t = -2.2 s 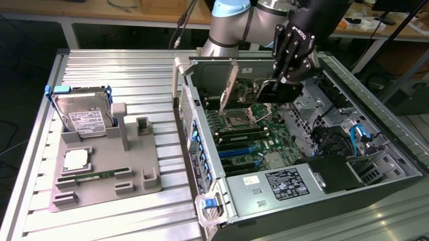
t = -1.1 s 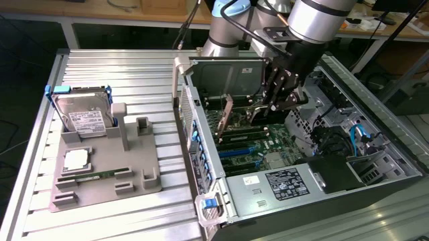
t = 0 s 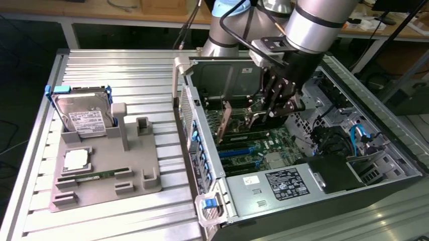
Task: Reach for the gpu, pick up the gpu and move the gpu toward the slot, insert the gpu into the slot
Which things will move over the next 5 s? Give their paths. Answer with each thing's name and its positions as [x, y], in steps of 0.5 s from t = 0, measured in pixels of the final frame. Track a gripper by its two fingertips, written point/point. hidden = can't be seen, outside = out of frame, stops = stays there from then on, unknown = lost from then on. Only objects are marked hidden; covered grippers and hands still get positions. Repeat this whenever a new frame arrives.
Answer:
graphics card: [250, 121] [249, 124] [248, 127] [247, 129] [246, 130] [243, 131] [242, 133] [241, 135] [240, 137] [239, 140] [238, 141]
gripper: [264, 113]/[267, 119] [264, 117]/[267, 123] [263, 119]/[266, 125] [261, 121]/[265, 127] [261, 122]/[264, 127] [258, 123]/[261, 128] [256, 125]/[259, 131] [255, 127]/[258, 133] [252, 130]/[254, 135] [248, 132]/[251, 137] [248, 133]/[250, 139]

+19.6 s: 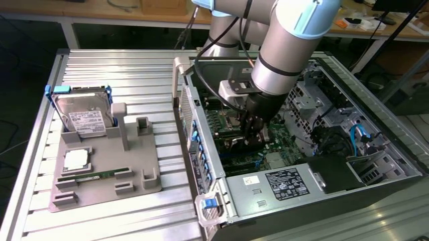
gripper: [240, 140]/[242, 146] [240, 140]/[242, 146] [240, 140]/[242, 146] [239, 141]/[242, 147] [239, 142]/[242, 147] [239, 142]/[241, 148] [239, 142]/[241, 148] [239, 142]/[241, 148] [238, 139]/[243, 150] [241, 134]/[245, 145] [243, 130]/[248, 141]

